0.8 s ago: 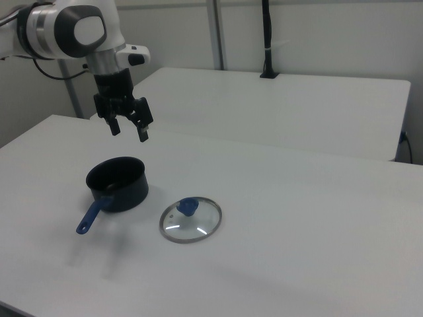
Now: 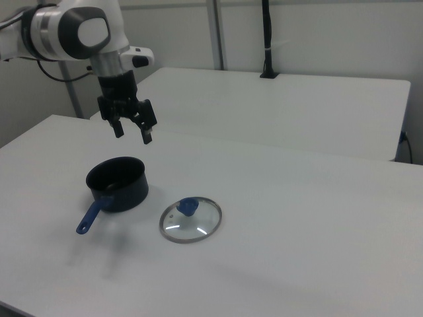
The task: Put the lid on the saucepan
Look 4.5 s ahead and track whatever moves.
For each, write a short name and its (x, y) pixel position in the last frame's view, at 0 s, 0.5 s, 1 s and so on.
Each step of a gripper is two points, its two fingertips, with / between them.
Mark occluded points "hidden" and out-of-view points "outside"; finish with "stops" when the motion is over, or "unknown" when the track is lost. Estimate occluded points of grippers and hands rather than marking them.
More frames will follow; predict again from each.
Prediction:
glass lid with blue knob: (190, 219) (190, 219) (190, 219) (191, 220) (192, 220) (172, 199) (146, 173) (136, 173) (125, 173) (114, 172)
gripper: (149, 143)/(123, 137) (170, 168)/(143, 163) (193, 196)/(164, 192) (205, 209)/(178, 205) (204, 213)/(179, 209) (201, 203)/(183, 200) (153, 167)/(136, 165) (118, 163)/(103, 161) (117, 163)/(102, 161) (125, 157)/(102, 154)

